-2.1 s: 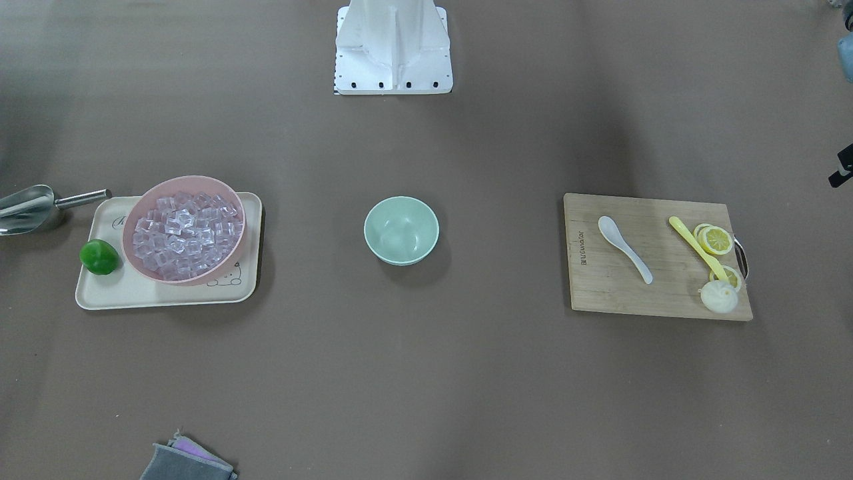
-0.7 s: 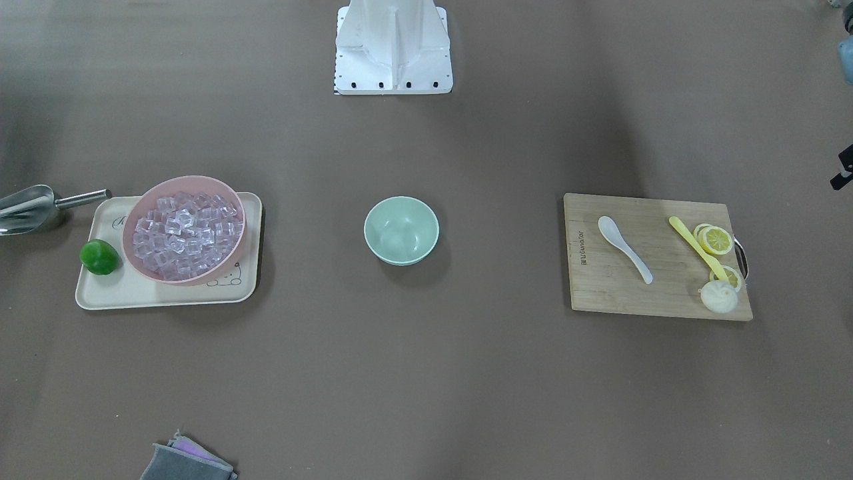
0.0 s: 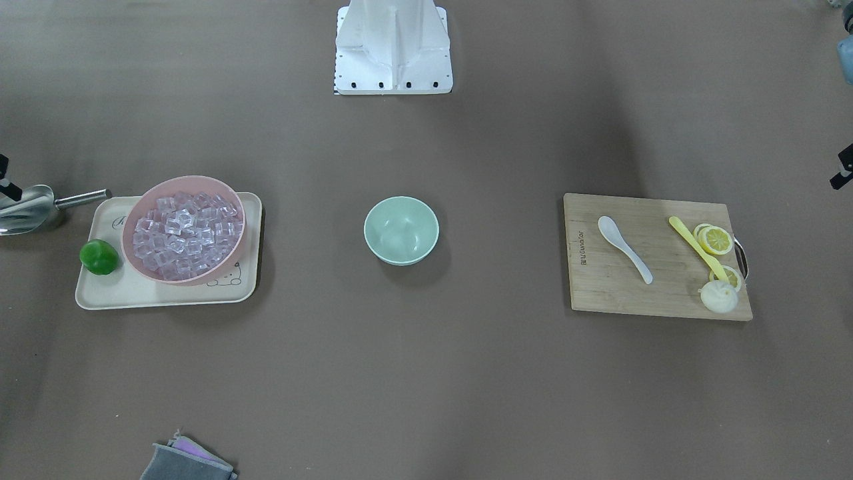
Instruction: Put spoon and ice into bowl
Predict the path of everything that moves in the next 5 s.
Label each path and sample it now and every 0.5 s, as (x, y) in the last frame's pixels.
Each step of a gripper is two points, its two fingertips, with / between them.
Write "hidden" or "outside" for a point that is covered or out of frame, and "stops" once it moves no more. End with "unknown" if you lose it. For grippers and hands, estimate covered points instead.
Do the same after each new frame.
clear ice cube: (184, 219) (184, 219) (184, 219) (184, 219) (184, 219) (184, 219) (191, 216) (234, 203) (293, 198) (369, 201) (394, 222)
robot's left gripper: outside/(834, 187) outside/(834, 187) outside/(834, 187) outside/(833, 187) outside/(834, 187) outside/(833, 187) outside/(833, 187) outside/(834, 201) (848, 224)/(803, 216) (746, 235)/(703, 234) (664, 237)/(626, 240)
robot's right gripper: (18, 198)/outside (133, 213)/(83, 233) (187, 215)/(150, 230) (200, 217)/(171, 229) (201, 219)/(174, 229) (196, 221)/(176, 229) (192, 222)/(179, 227) (221, 209)/(208, 214) (307, 192)/(294, 196) (380, 204)/(367, 207) (404, 221)/(392, 223)

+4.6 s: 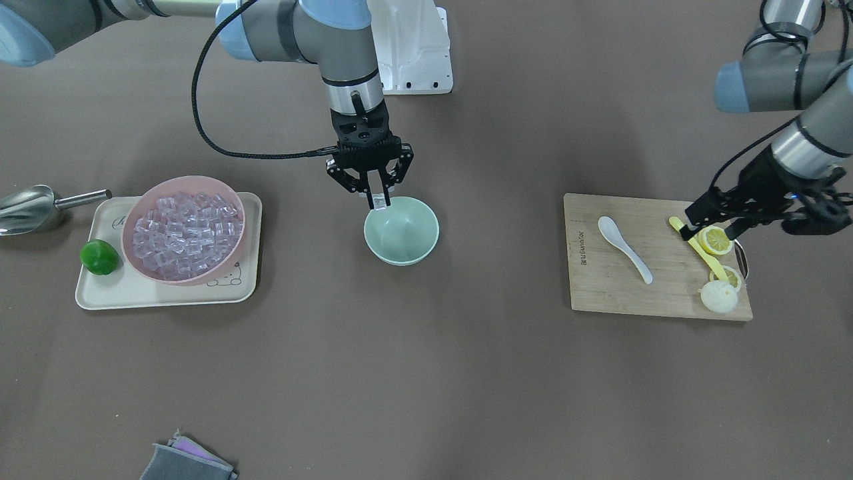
white spoon: (622, 247) (622, 247) (622, 247) (615, 248) (606, 250) (544, 245) (441, 236) (423, 237) (414, 240) stops
clear ice cube: (380, 201) (397, 225) (412, 247) stops
robot's left gripper: (728, 237)/(685, 237) (659, 238)/(621, 241) (641, 252)/(610, 256) (639, 256)/(616, 259) (625, 259)/(618, 260) (555, 268)/(547, 269) (445, 253)/(437, 253) (426, 239)/(395, 239) (523, 263)/(474, 261) (743, 256)/(683, 247) outside/(816, 190)
robot's right gripper: (386, 206)/(373, 209) (405, 221)/(393, 224) (411, 211)/(381, 217) (368, 180)/(317, 191) (317, 174)/(262, 185) (215, 174)/(157, 186) (117, 174)/(54, 189) (91, 173)/(27, 188) (63, 184)/outside outside outside

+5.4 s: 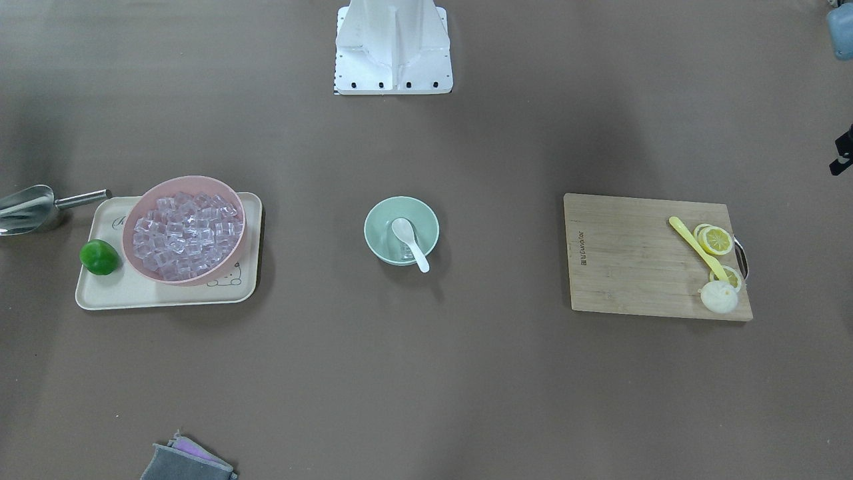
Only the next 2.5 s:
robot's left gripper: outside/(833, 173) outside/(844, 164) outside stops

